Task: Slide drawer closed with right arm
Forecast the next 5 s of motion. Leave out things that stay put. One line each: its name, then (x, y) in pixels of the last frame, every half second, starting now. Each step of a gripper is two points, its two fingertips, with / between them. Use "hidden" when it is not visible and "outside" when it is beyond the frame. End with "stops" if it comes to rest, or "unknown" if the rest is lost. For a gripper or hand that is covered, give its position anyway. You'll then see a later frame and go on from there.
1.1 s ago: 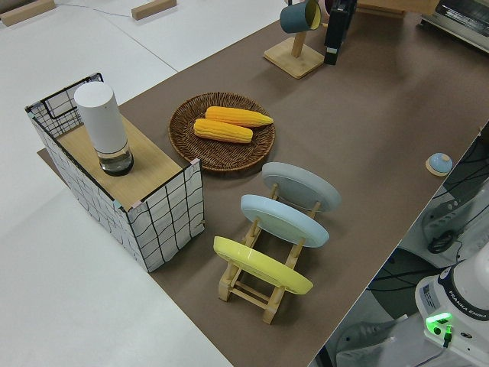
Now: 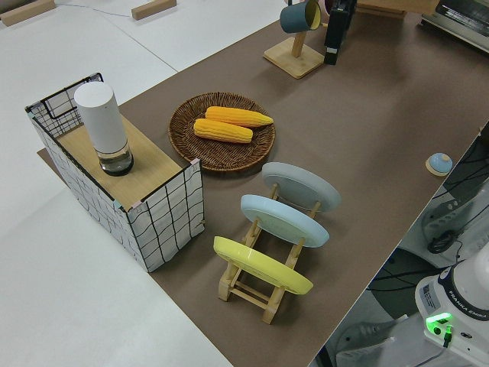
right gripper: outside outside outside outside (403, 18)/(405, 19) (401, 16)/(404, 17) (399, 13)/(401, 14) (396, 10)/(399, 11) outside outside outside

